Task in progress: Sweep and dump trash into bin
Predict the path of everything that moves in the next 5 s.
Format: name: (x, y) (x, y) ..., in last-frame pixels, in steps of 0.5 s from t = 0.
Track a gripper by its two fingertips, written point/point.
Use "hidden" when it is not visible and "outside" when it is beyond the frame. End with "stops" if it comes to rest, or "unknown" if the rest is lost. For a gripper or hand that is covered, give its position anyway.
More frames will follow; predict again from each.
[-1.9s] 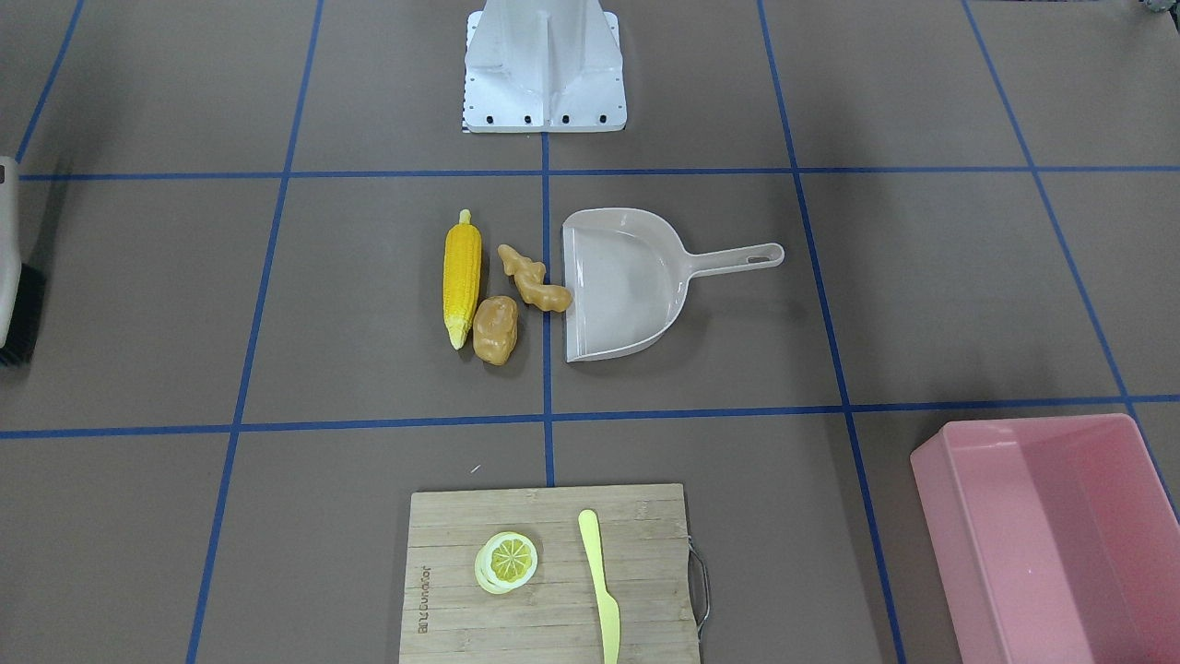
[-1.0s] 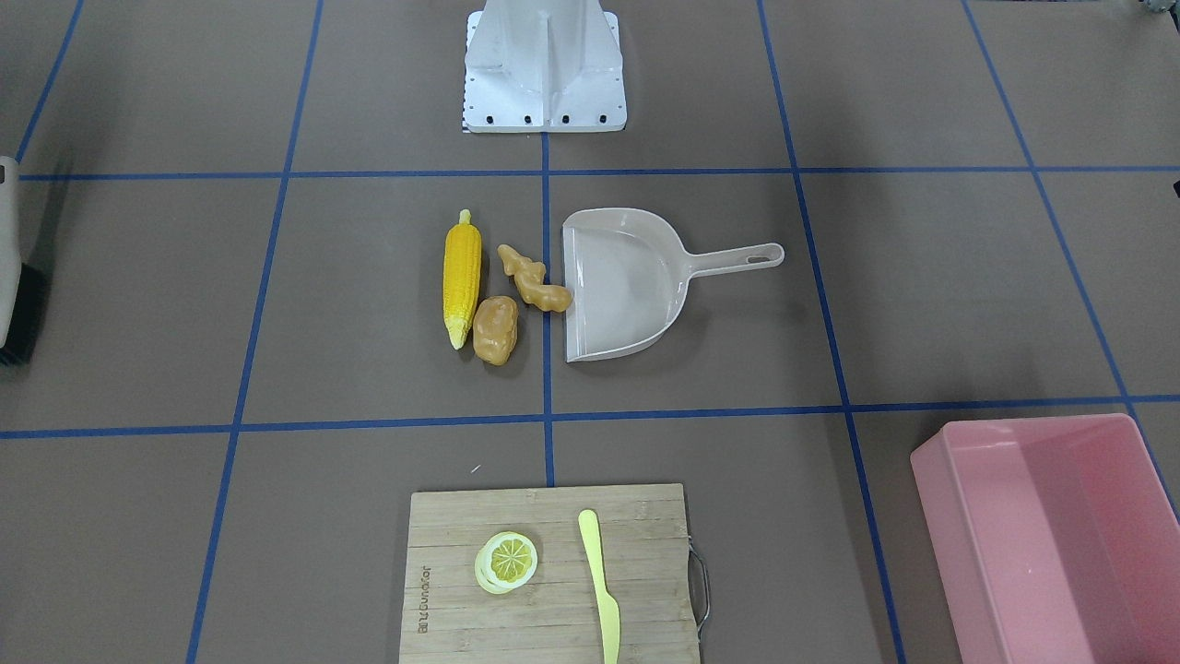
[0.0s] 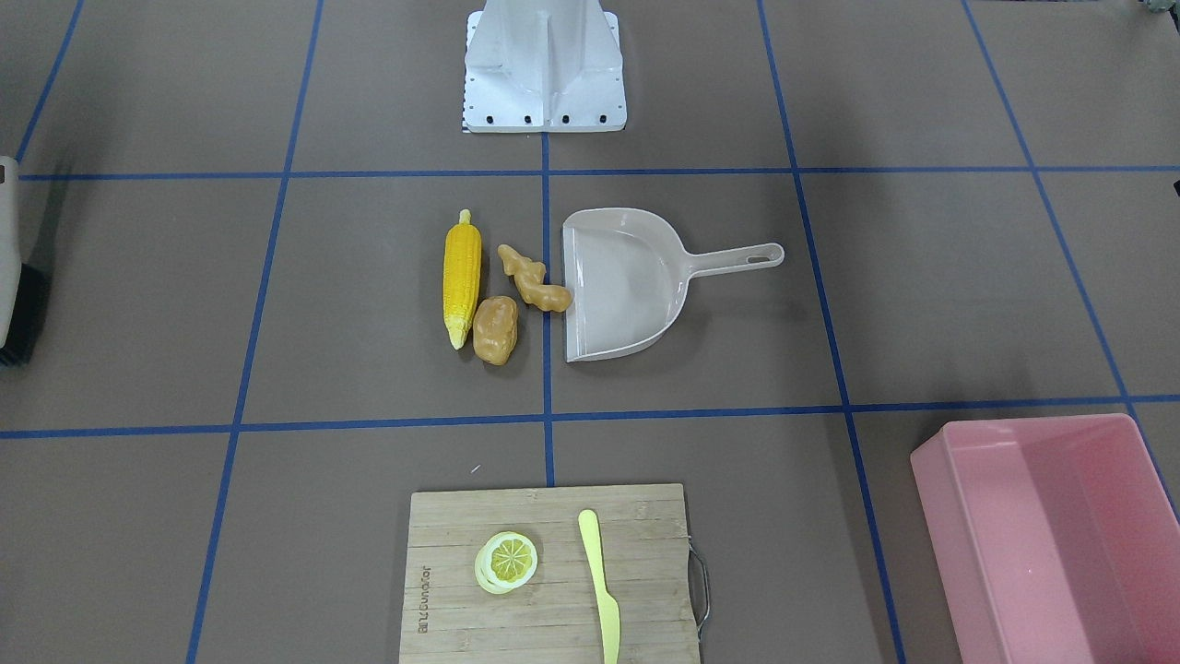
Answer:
robot's left gripper: outside/(1178, 189) outside/(1170, 193) (1122, 275)/(1045, 236) (972, 293)/(909, 236) (887, 294)/(834, 231) (828, 297)/(792, 234) (762, 272)/(741, 211) (735, 276)/(720, 220) (707, 267)/(694, 213) (717, 275)/(701, 220) (730, 294)/(710, 239)
robot's right gripper: outside outside outside outside outside outside outside outside (18, 196)/outside (44, 202)/outside (55, 197)/outside

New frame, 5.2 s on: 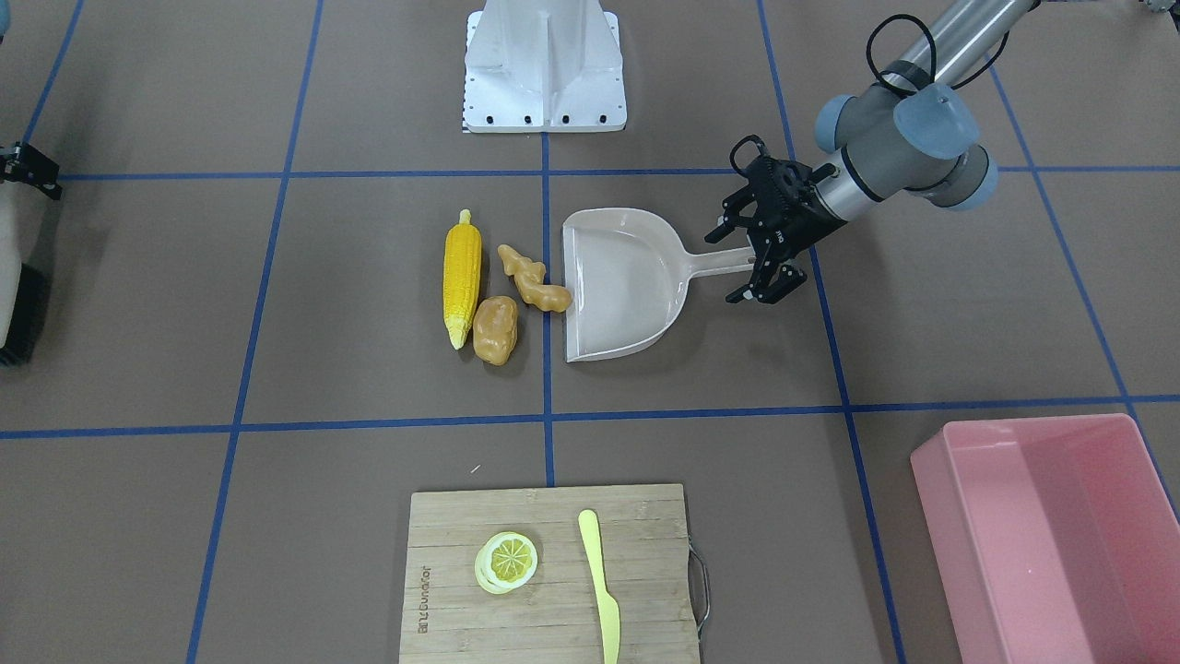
white brush with black bristles: (9, 295) (8, 293) (6, 291) (39, 290) (122, 290) (220, 287) (325, 284) (365, 275) (393, 270) (420, 267) (446, 264)
robot's left gripper: (728, 300)/(708, 245) (721, 300)/(703, 246) (706, 297)/(691, 243) stops
robot's right gripper: (53, 192)/outside (44, 188)/outside (25, 185)/(5, 185) (41, 176)/(21, 177) (120, 175)/(98, 178) (237, 187)/(216, 191) (321, 183)/(301, 187) (366, 172)/(347, 174) (403, 171)/(384, 172) (430, 167)/(411, 168) (451, 168)/(433, 169)

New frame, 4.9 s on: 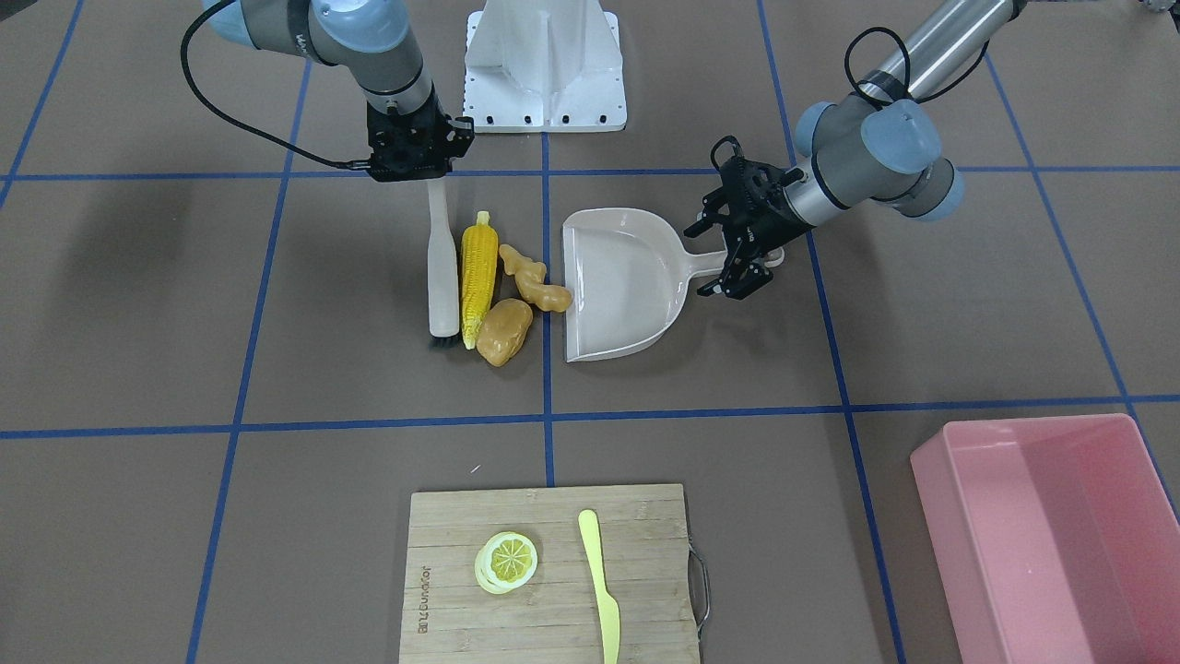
white brush with black bristles: (442, 264) (465, 263) (487, 262) (506, 262) (501, 258) (496, 255) (492, 252) (490, 247) (497, 241) (516, 237) (537, 240)
yellow corn cob: (478, 278) (497, 278) (516, 278) (534, 278) (541, 278) (548, 277) (553, 277) (553, 277) (553, 277) (558, 276) (573, 274)
ginger root: (533, 280) (544, 278) (555, 275) (565, 273) (575, 270) (584, 268) (592, 266) (592, 266) (592, 266) (595, 265) (603, 262)
brown potato: (503, 332) (522, 335) (540, 338) (558, 341) (570, 337) (581, 333) (590, 330) (590, 330) (590, 330) (597, 329) (619, 324)
robot's right gripper: (447, 167)/(429, 168) (469, 171)/(451, 173) (490, 170)/(471, 172) (505, 166)/(486, 169) (519, 167)/(500, 170) (516, 159)/(498, 163) (469, 152)/(449, 157) (452, 160)/(432, 165) (476, 135)/(457, 140) (491, 138)/(473, 142) (512, 139)/(494, 144)

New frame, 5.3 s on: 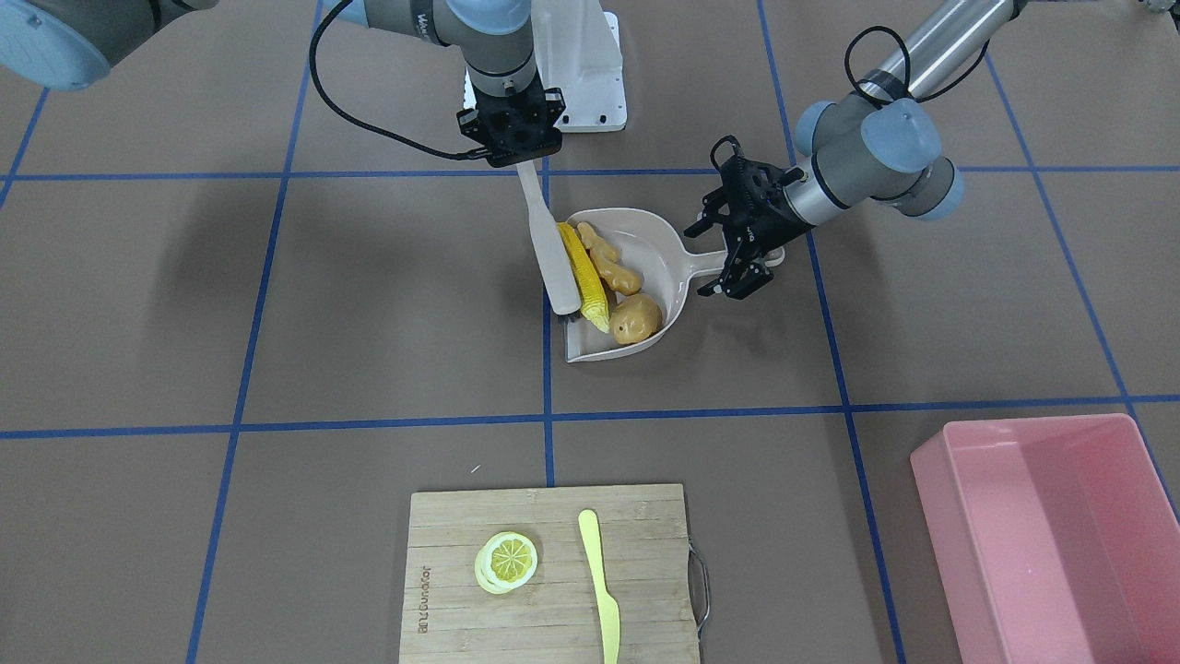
white dustpan: (638, 280) (638, 280) (638, 280) (638, 280) (638, 280) (638, 279) (638, 277) (639, 276) (659, 301) (679, 325) (724, 357)
white brush with black bristles: (551, 242) (564, 253) (542, 261) (513, 268) (440, 282) (316, 295) (187, 303) (65, 310) (48, 308) (31, 306) (17, 305)
yellow corn cob: (583, 273) (592, 276) (594, 277) (594, 278) (594, 278) (593, 279) (593, 281) (594, 284) (619, 311) (645, 338) (697, 374)
ginger root: (608, 260) (621, 257) (624, 256) (625, 256) (625, 256) (624, 256) (623, 256) (623, 258) (643, 277) (664, 297) (705, 325)
brown potato: (634, 321) (645, 316) (647, 315) (647, 315) (647, 315) (649, 314) (651, 311) (655, 309) (683, 331) (712, 352) (763, 377)
robot's left gripper: (699, 293)/(687, 240) (699, 293)/(686, 240) (699, 294)/(686, 240) (699, 294)/(686, 240) (699, 294)/(686, 240) (700, 296)/(687, 242) (695, 290)/(686, 254) (688, 279)/(683, 260) (682, 270)/(677, 251) (704, 290)/(696, 269) (770, 333)/(752, 312)
robot's right gripper: (527, 144)/(508, 148) (540, 150)/(522, 155) (545, 157)/(527, 162) (515, 161)/(496, 166) (443, 167)/(423, 170) (324, 182)/(302, 184) (175, 194)/(152, 195) (84, 192)/(60, 192) (56, 200)/(33, 200) (40, 194)/(17, 193) (37, 193)/(14, 193)

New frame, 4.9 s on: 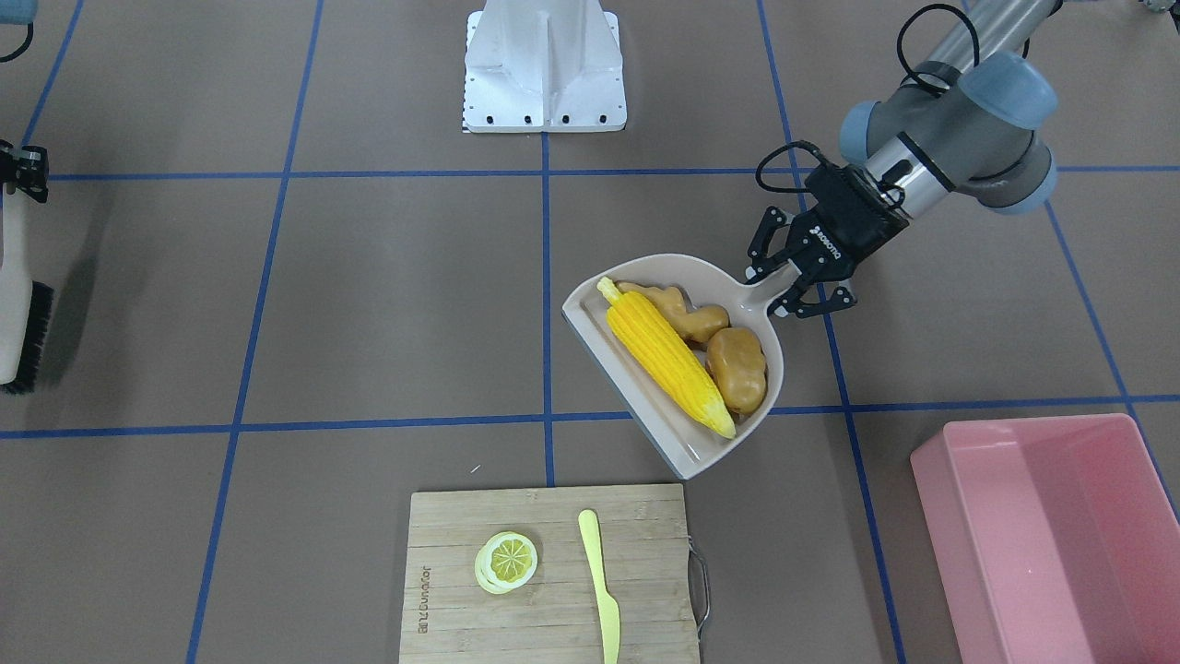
white dustpan: (695, 345) (856, 413) (982, 460) (1015, 448) (1047, 435) (1058, 421) (1034, 402) (1010, 382) (979, 365) (942, 350) (833, 313)
white brush with black bristles: (17, 304) (19, 306) (22, 307) (28, 305) (35, 302) stops
yellow corn cob: (666, 360) (842, 438) (985, 503) (1033, 527) (1082, 551) (1109, 565) (1102, 563) (1095, 560) stops
ginger root: (680, 314) (820, 379) (933, 441) (973, 490) (1013, 539) (1038, 575) (1039, 589) (1039, 603) stops
brown potato: (736, 369) (890, 412) (1003, 444) hidden hidden hidden hidden hidden (1034, 530) stops
robot's left gripper: (754, 324)/(737, 303) (881, 378)/(855, 361) (986, 383)/(966, 374) (1011, 360)/(1003, 358) (1016, 344)/(1020, 351) (1028, 340)/(1038, 350) (1022, 333)/(1028, 339) (1008, 310)/(996, 300) (1023, 306)/(997, 286) (1004, 314)/(975, 292) (933, 319)/(911, 299)
robot's right gripper: (39, 194)/(16, 193) (39, 202)/(17, 202) (47, 205)/(25, 205) (53, 204)/(31, 204) (58, 204)/(36, 204) (75, 199)/(9, 199) (70, 192)/outside (30, 186)/outside outside outside outside

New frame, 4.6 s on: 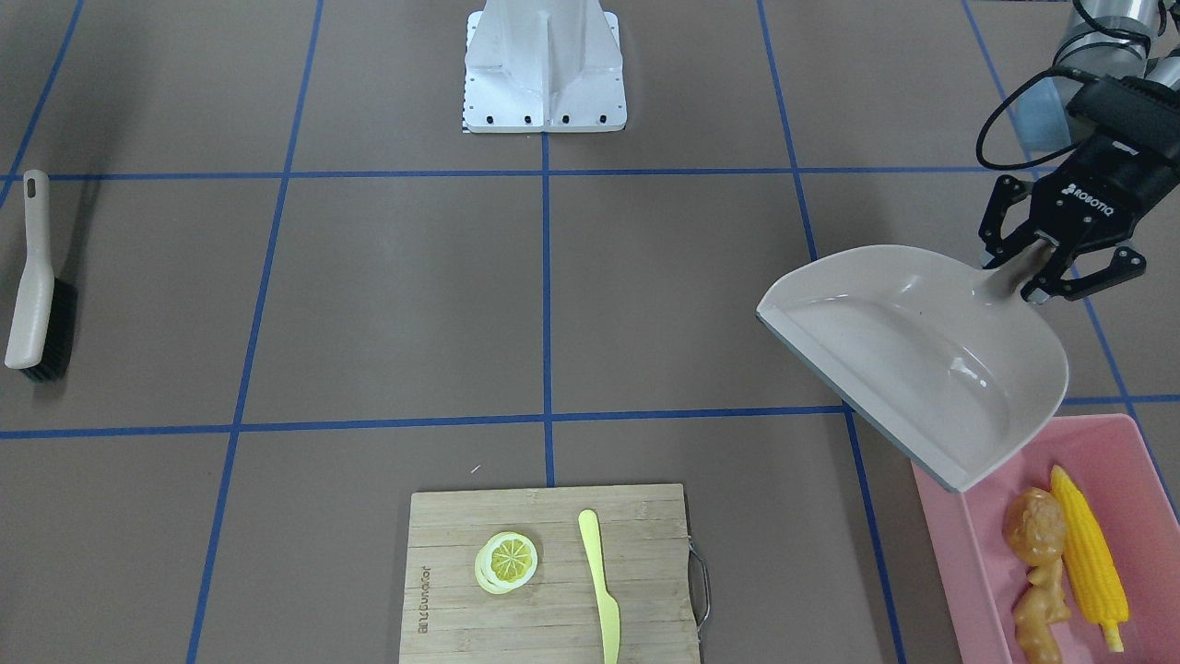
white dustpan: (933, 347) (801, 302) (700, 268) (684, 262) (668, 256) (656, 256) (651, 265) (647, 271) stops
robot's left gripper: (999, 319)/(970, 299) (894, 308)/(875, 289) (749, 264)/(742, 244) (698, 249)/(695, 230) (701, 249)/(700, 230) (714, 263)/(712, 243) (703, 276)/(701, 256) stops

